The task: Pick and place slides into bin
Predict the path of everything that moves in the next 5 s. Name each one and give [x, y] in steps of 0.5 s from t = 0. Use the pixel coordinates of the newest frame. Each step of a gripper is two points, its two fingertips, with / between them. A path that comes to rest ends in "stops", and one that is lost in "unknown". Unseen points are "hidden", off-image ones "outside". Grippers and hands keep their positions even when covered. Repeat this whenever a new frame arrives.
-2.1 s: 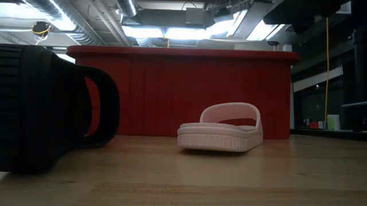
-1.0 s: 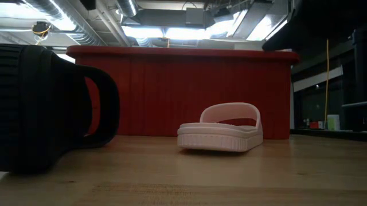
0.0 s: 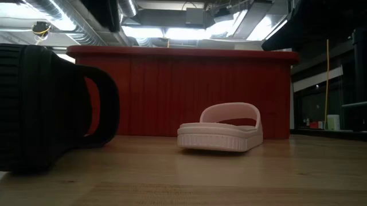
black water bottle: [46, 108] [46, 108] [46, 108] [40, 103] [32, 86] [67, 56] [101, 30] [132, 22] [135, 20] [138, 18] [142, 17]
left gripper: [112, 32]/[118, 31] [104, 69]/[113, 66] [103, 101]/[112, 96] [93, 106]/[99, 102] [73, 103]/[79, 100] [104, 75]/[109, 73] [133, 48]/[138, 47] [154, 24]/[159, 23] [157, 20]/[161, 20] [159, 16]/[164, 16] [162, 15]/[166, 14]
right gripper: [261, 46]/[265, 51] [263, 50]/[267, 54] [264, 51]/[268, 55] [264, 51]/[268, 55] [264, 51]/[268, 55] [258, 32]/[261, 37] [252, 18]/[256, 23] outside outside outside outside

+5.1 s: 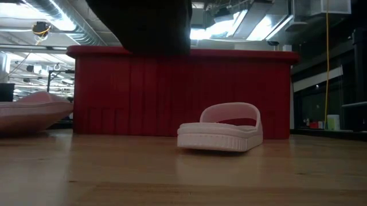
black water bottle: [143, 17] [148, 20] [157, 19] [172, 14] [195, 2] [198, 12] [200, 21] [198, 22] [196, 26] [194, 34] [192, 29]
left gripper: [162, 15]/[167, 14] [163, 9]/[168, 8] outside outside outside outside outside outside outside [4, 16]/[14, 7] [5, 21]/[14, 13]
right gripper: outside outside outside outside outside outside outside outside [195, 13]/[206, 14] [192, 23]/[203, 24] [189, 16]/[201, 18]

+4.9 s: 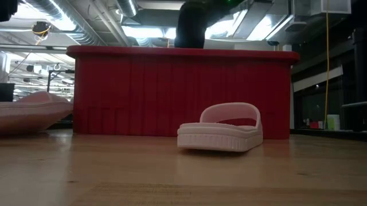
black water bottle: [191, 28] [194, 33] [197, 51] hidden hidden hidden hidden hidden hidden hidden hidden
right gripper: [189, 15]/[200, 17] [192, 22]/[203, 24] [196, 46]/[207, 48] [202, 60]/[212, 61] [207, 73]/[217, 74] [210, 85]/[220, 86] [211, 89]/[221, 90] [211, 89]/[221, 90] [212, 92]/[222, 93] [211, 95]/[226, 97] [209, 89]/[225, 91]

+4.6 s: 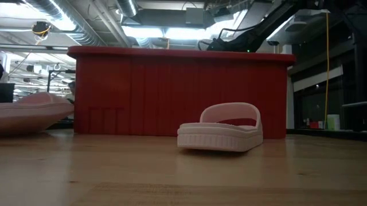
right gripper: [211, 96]/[227, 97] [208, 88]/[224, 89] [206, 79]/[222, 80] [203, 70]/[219, 72] [199, 51]/[213, 54] [195, 32]/[207, 35] [192, 24]/[205, 28] [189, 23]/[204, 28] [196, 20]/[210, 23] [214, 16]/[222, 16] [214, 16]/[225, 16]

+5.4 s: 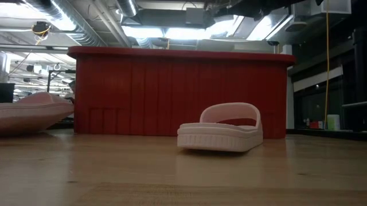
pink slide sandal: [30, 113] [30, 113] [30, 113] [30, 113] [30, 113] [30, 113] [30, 113] [30, 113] [30, 113] [29, 112] [36, 102]
left gripper: [44, 11]/[49, 10] [45, 29]/[50, 28] [44, 45]/[50, 43] [41, 59]/[44, 54] [38, 80]/[40, 70] [35, 87]/[39, 77] [33, 95]/[40, 85] [35, 100]/[42, 90] [39, 103]/[44, 93] [39, 100]/[42, 95] [34, 93]/[37, 88]
right gripper: [213, 15]/[223, 14] [213, 15]/[223, 14] [213, 15]/[223, 14] [213, 15]/[223, 14] [214, 16]/[224, 15] [216, 16]/[228, 16] [220, 14]/[229, 19] stops

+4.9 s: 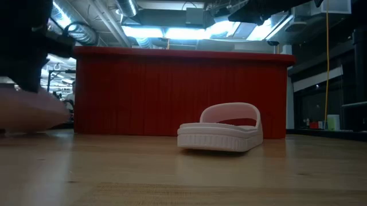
pink slide sandal: [26, 109] [76, 73] [126, 38] [169, 6] [163, 7] [157, 18] [156, 37] [153, 50] hidden hidden hidden
left gripper: [34, 93]/[37, 88] outside outside outside outside [155, 13]/[160, 14] [151, 31]/[159, 30] [152, 48]/[160, 47] [155, 65]/[162, 64] [158, 84]/[165, 84] [157, 86]/[167, 85]
right gripper: [220, 14]/[229, 19] [220, 15]/[229, 20] [220, 16]/[230, 21] [219, 15]/[229, 20] [213, 13]/[222, 11] [214, 4]/[224, 3] [222, 8]/[230, 10] [223, 10]/[231, 13] [224, 12]/[232, 15] stops

